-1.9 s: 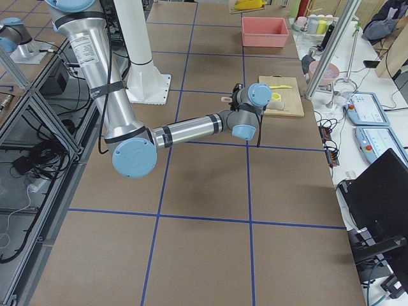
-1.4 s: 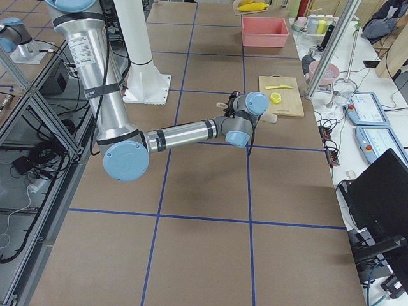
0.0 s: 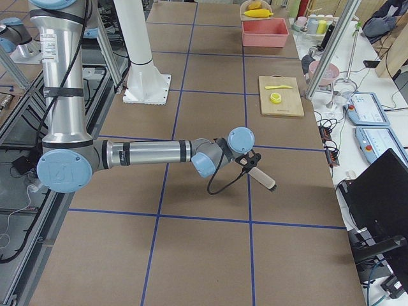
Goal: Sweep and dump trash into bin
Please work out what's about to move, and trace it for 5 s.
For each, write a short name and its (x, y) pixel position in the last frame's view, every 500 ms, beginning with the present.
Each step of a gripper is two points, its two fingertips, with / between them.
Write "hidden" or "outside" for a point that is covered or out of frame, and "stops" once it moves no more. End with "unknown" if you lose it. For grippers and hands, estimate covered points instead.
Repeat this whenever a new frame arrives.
beige hand brush: (254, 170) (240, 167) (226, 164) (212, 161) (220, 163) (222, 165) (214, 170) (207, 175) (203, 180) (205, 183) (206, 186)
beige dustpan: (256, 10) (256, 13) (257, 16) (258, 18) (257, 18) (257, 16) (259, 9) (261, 5) hidden hidden hidden
yellow toy corn cob: (258, 13) (258, 19) (258, 25) (258, 31) hidden hidden hidden hidden hidden hidden hidden
brown toy potato: (254, 6) (255, 10) (257, 13) (259, 17) (258, 26) (257, 32) stops
robot's left gripper: (251, 4)/(247, 4) (253, 5)/(249, 5) (254, 6)/(251, 6) (255, 5)/(252, 5) (256, 5)/(252, 4) (256, 2)/(252, 2) outside outside outside outside outside
robot's right gripper: (232, 152)/(228, 156) (213, 147)/(209, 149) (198, 154)/(195, 158) (188, 165)/(189, 170) (188, 170)/(189, 175) (201, 157)/(200, 162) (195, 164)/(194, 169) (182, 171)/(182, 177) (178, 179)/(178, 184) (180, 182)/(180, 188) (182, 182)/(182, 187)

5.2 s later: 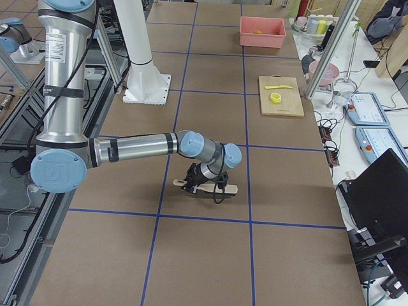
beige dustpan: hidden hidden hidden (236, 34) (221, 48) (216, 54) (216, 56) (213, 60) (210, 64) (209, 66) (208, 67)
robot's left gripper: outside outside (245, 7)/(240, 7) (235, 27)/(231, 26) (222, 42)/(218, 40) (217, 45)/(213, 44) (215, 48)/(211, 47) (213, 52)/(209, 52) (211, 54)/(207, 54) stops
robot's right gripper: (183, 183)/(182, 188) (183, 184)/(183, 189) (185, 183)/(184, 188) (186, 183)/(186, 188) (187, 179)/(186, 190) (195, 170)/(194, 188) (200, 170)/(200, 187) (209, 178)/(209, 196) (220, 202)/(221, 223) (223, 211)/(223, 232) (224, 208)/(223, 229)

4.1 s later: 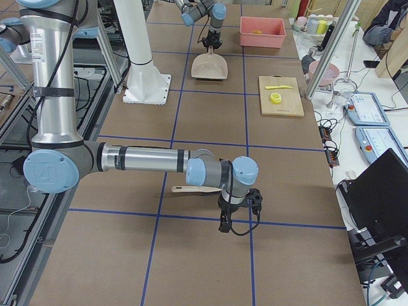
robot's left gripper: (211, 55)/(207, 54) (210, 56)/(206, 56) (212, 57)/(204, 55) (214, 55)/(202, 53) (216, 47)/(203, 45) (229, 26)/(218, 28) (239, 3)/(231, 6) outside outside outside outside/(236, 1)
robot's right gripper: (221, 206)/(221, 227) (223, 211)/(223, 232) (224, 205)/(223, 227) (225, 201)/(224, 223) (227, 200)/(225, 221) (228, 200)/(227, 221) (228, 202)/(228, 224) stops

